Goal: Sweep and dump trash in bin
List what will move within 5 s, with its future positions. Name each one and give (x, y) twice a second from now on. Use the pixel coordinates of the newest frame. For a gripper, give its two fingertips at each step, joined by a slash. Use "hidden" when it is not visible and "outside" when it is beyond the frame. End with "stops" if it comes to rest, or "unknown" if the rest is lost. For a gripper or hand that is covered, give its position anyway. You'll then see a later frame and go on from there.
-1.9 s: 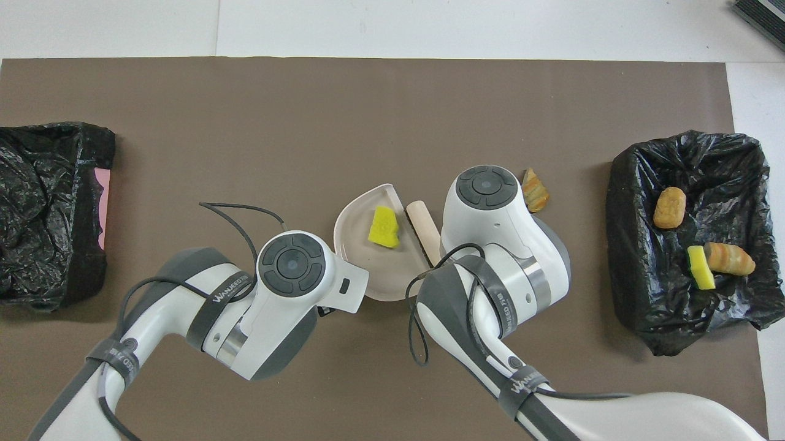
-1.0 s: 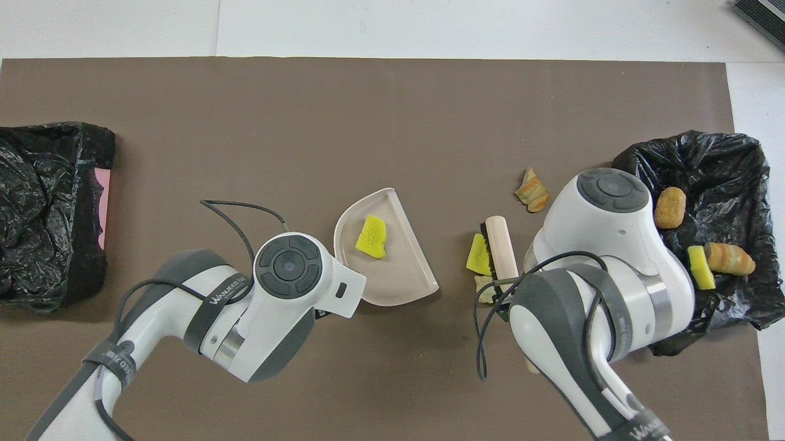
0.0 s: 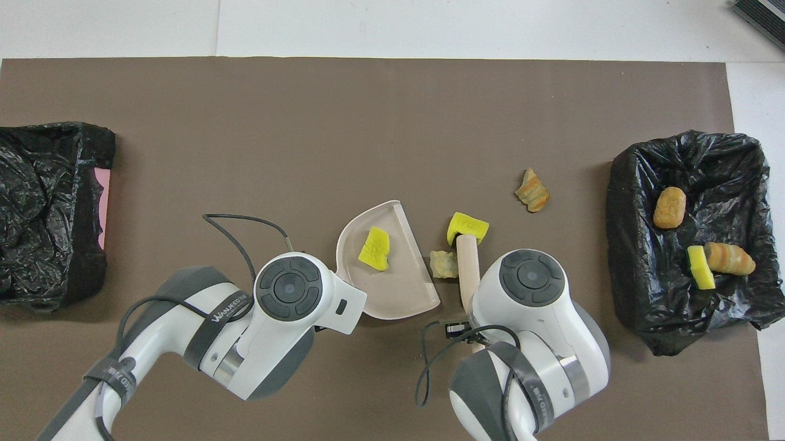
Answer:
beige dustpan: (375, 266) (375, 265) (374, 263) (373, 262) (372, 260) (372, 260) (371, 260) (361, 253) (273, 227) (137, 206) (37, 205)
beige hand brush: (473, 310) (459, 310) (462, 292) (521, 262) (580, 233) (530, 232) (426, 276) (456, 259) (449, 259) (395, 299) (369, 338)
yellow sponge chunk: (375, 249) (375, 248) (373, 245) (371, 243) (369, 242) (369, 241) (357, 247) (349, 241) (262, 215) (125, 195) (21, 196)
notched yellow sponge piece: (467, 228) (449, 227) (446, 229) (446, 229) (446, 229) (446, 229) (386, 263) (382, 259) (295, 234) (159, 218) (51, 220)
pale greenish food scrap: (444, 265) (416, 273) (385, 287) (385, 285) (384, 283) (384, 283) (380, 287) (369, 282) (282, 259) (144, 247) (38, 248)
striped croissant piece: (531, 191) (531, 191) (531, 191) (531, 191) (531, 191) (494, 198) (385, 241) (382, 234) (300, 208) (168, 190) (59, 190)
robot's left gripper: (317, 298)/(311, 283) (317, 298)/(311, 284) (317, 298)/(310, 284) (317, 298)/(310, 284) (317, 298)/(310, 284) (317, 298)/(310, 284) (317, 297)/(310, 284) (302, 287)/(296, 273) (212, 263)/(205, 248) (48, 246)/(41, 229) outside
robot's right gripper: (482, 336)/(469, 337) (445, 349)/(432, 354) (522, 295)/(510, 298) (610, 247)/(597, 250) (578, 241)/(566, 246) (487, 270)/(476, 275) (444, 295)/(433, 301) (475, 274)/(464, 278) (468, 276)/(456, 279) (406, 328)/(393, 330) (378, 369)/(365, 370)

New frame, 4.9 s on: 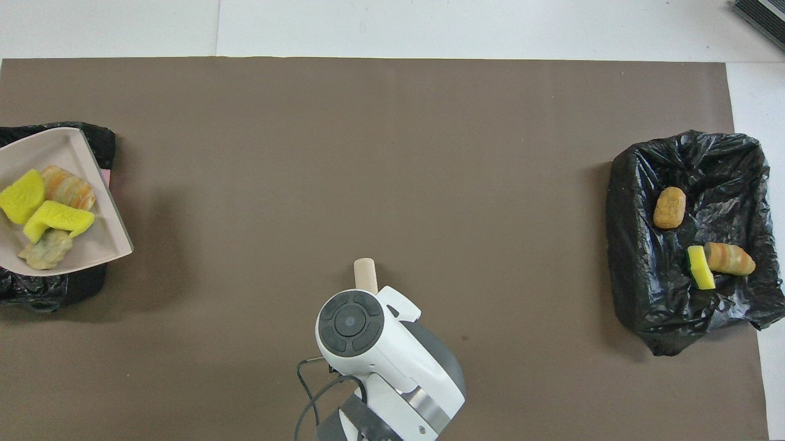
beige dustpan: (44, 205) (0, 209) (0, 219) (0, 228) hidden (17, 217) (22, 217) (171, 178) (275, 157) (331, 152) (345, 163)
beige hand brush: (370, 336) (362, 349) hidden (361, 353) stops
notched yellow sponge piece: (59, 219) (8, 226) (6, 237) (23, 246) (22, 246) hidden hidden hidden hidden (23, 246) (23, 246)
pale greenish food scrap: (45, 249) (0, 246) hidden hidden (1, 269) hidden hidden hidden hidden (0, 272) (0, 272)
striped croissant piece: (67, 189) (9, 198) (6, 209) (47, 208) (55, 213) hidden hidden hidden hidden (55, 213) (55, 213)
robot's left gripper: outside outside outside outside outside outside (64, 253)/(50, 239) (202, 229)/(186, 223) (310, 200)/(295, 200) (337, 203)/(322, 202) (351, 220)/(336, 220)
robot's right gripper: (381, 366)/(368, 367) (378, 371)/(351, 372) (418, 319)/(366, 318) (490, 274)/(430, 281) (604, 218)/(542, 230) (688, 206)/(623, 208) (754, 194)/(683, 193) (784, 209)/(711, 203) stops

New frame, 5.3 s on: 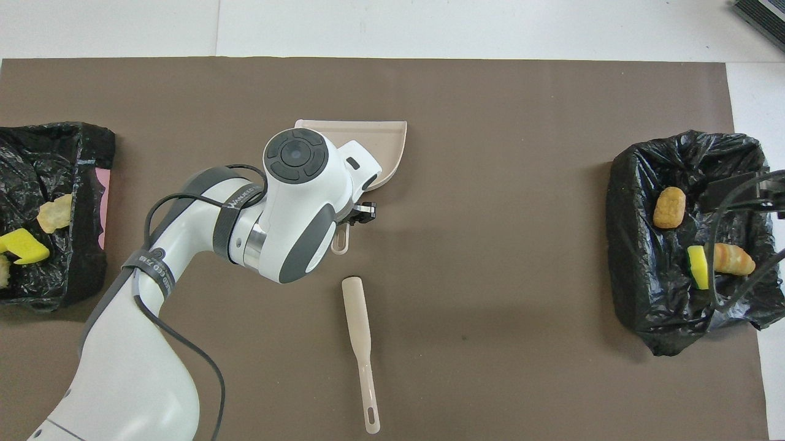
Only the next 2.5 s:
robot's left gripper: (351, 225)/(335, 225) (349, 228)/(307, 227) (235, 216)/(179, 213) (128, 212)/(62, 210) (78, 226)/(7, 219) (74, 226)/(2, 219)

